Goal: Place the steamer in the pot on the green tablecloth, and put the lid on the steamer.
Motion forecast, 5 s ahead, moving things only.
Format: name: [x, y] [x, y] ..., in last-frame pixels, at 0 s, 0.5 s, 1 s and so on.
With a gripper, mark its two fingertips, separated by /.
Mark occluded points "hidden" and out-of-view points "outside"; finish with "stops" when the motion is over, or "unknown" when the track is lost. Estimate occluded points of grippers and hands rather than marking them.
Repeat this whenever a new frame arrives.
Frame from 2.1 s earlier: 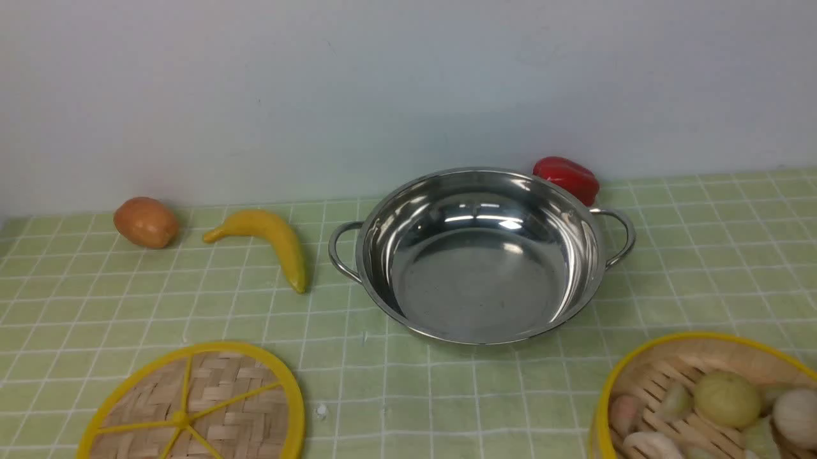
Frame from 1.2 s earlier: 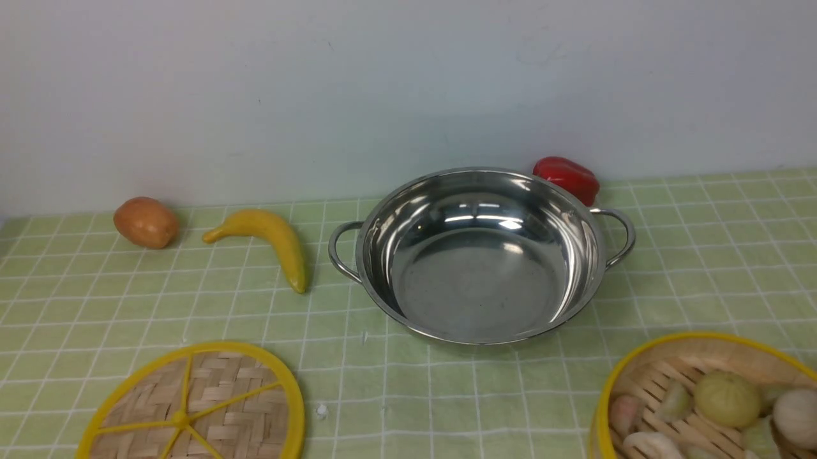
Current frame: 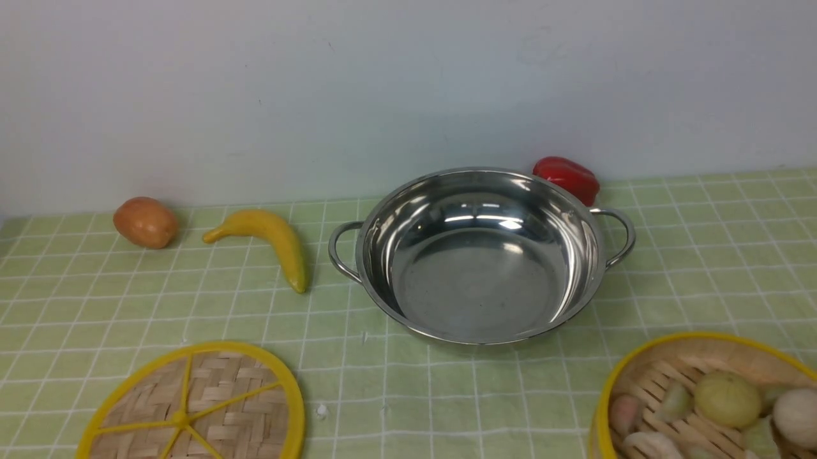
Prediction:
bamboo steamer with dumplings: [717, 426] [717, 426] [717, 426] [717, 426] [724, 421] [736, 365] [641, 216] [497, 201] [488, 249] [482, 255] [480, 256]
robot's right gripper: outside outside outside outside outside outside [591, 303]/[594, 295] [479, 284]/[480, 277] [480, 331]/[481, 324] [474, 334]/[479, 290] [469, 254]/[485, 207]

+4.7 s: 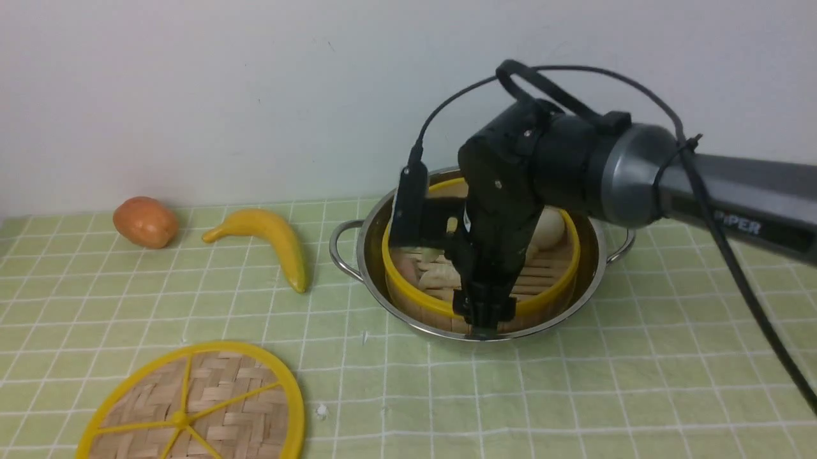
robot's left gripper: outside outside outside outside outside outside outside outside [20, 456]/[52, 450] outside [55, 404]/[88, 399]
robot's right gripper: [472, 318]/[481, 267] [464, 150]/[470, 141] [453, 68]/[453, 68] [611, 189]/[614, 188] outside outside outside outside stops

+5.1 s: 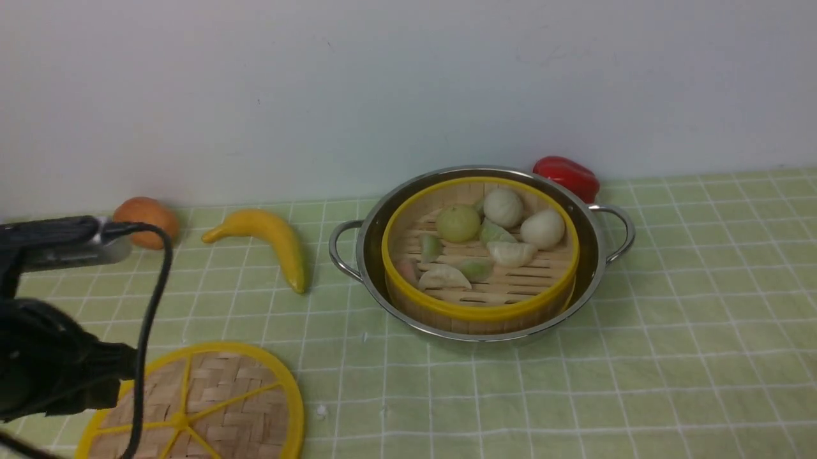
woven lid with yellow rim: [189, 423] [189, 423] [189, 401] [190, 373] [190, 346] [331, 264] [442, 213] [462, 228] [473, 228] stops
robot's left gripper: [78, 393]/[109, 390] [165, 422]/[188, 422] [180, 420]/[191, 419] [179, 428]/[189, 428] [176, 318]/[187, 319] [330, 142]/[340, 148] [439, 188]/[445, 196] [457, 202]/[462, 210] [475, 194]/[480, 203] [483, 201]/[487, 210] [479, 195]/[483, 204]

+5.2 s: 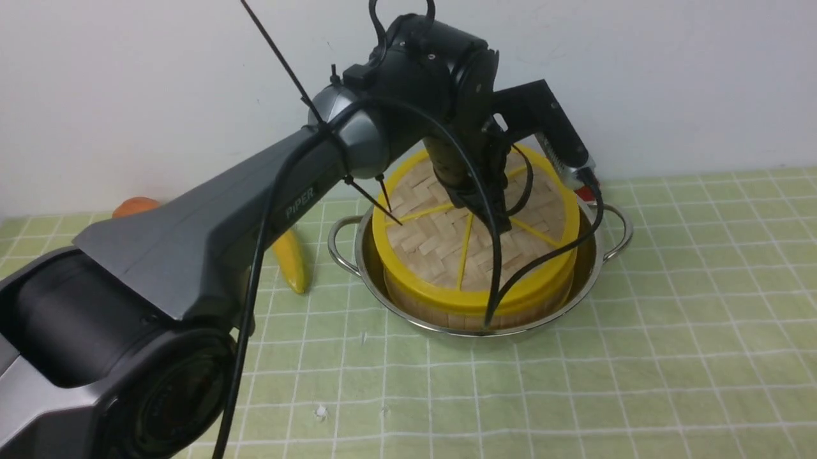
woven lid with yellow rim: [476, 227] [482, 224] [481, 223] [462, 216] [465, 222] [467, 228] [471, 228] [481, 238] [480, 236] [476, 234] [475, 229]
robot's left gripper: [478, 190]/[482, 200] [482, 195]/[487, 204] [487, 192]/[492, 201] [471, 184]/[476, 192] [486, 200]/[491, 208] [485, 197]/[490, 205] [482, 189]/[487, 196] [489, 202]/[494, 210] [488, 200]/[493, 207] [482, 197]/[488, 203] [479, 192]/[485, 198]

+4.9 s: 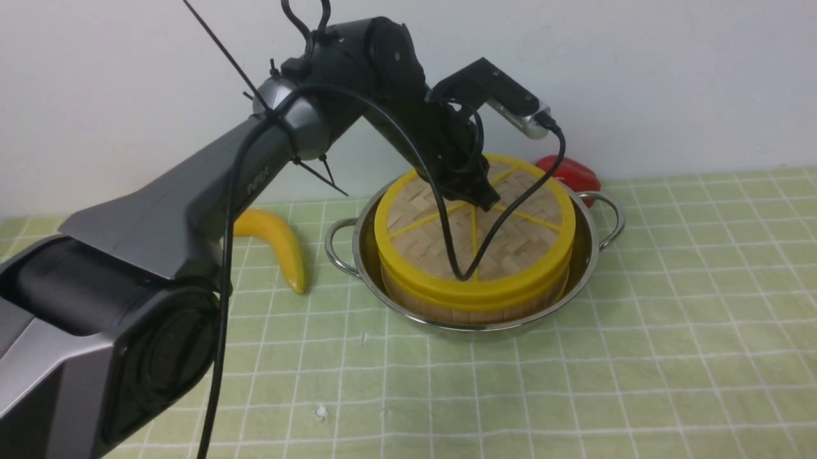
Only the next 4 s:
robot's left gripper: [479, 191]/[485, 197] [479, 195]/[485, 201] [478, 191]/[484, 197] [450, 117]/[488, 148] outside [374, 34]/[395, 46] [62, 322]/[89, 327] outside outside

